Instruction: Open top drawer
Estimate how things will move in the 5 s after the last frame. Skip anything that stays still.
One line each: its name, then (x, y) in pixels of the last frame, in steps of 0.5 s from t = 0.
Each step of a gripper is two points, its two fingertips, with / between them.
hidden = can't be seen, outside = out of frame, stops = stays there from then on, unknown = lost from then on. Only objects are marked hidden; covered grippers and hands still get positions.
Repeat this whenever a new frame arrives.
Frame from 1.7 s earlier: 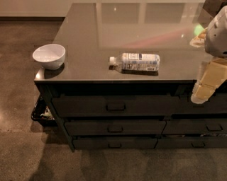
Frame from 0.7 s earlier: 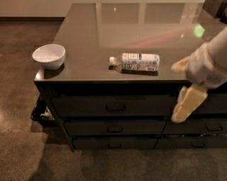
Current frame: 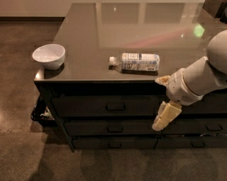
robot gripper: (156, 81)/(156, 129) (154, 82)/(154, 130) (146, 86)/(145, 130) (139, 88)/(138, 131) (135, 91)/(135, 132) (131, 94)/(131, 133) (128, 93)/(128, 132) (127, 92)/(127, 132) (126, 93)/(126, 133) (126, 95)/(126, 135) (124, 96)/(126, 135)

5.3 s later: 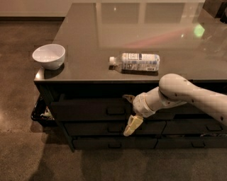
dark gray drawer: (116, 90) (116, 92) (116, 92) (116, 92) (116, 92) (116, 92) (116, 93) (116, 105) (116, 109) (116, 113) (117, 120)
robot gripper: (123, 96)/(126, 135) (126, 110)/(129, 155) (127, 115)/(131, 162) (128, 101)/(132, 145) (128, 94)/(132, 135) (126, 94)/(132, 131) (124, 98)/(132, 133) (127, 114)/(134, 157) (127, 119)/(134, 165) (127, 122)/(133, 170) (128, 130)/(134, 180)

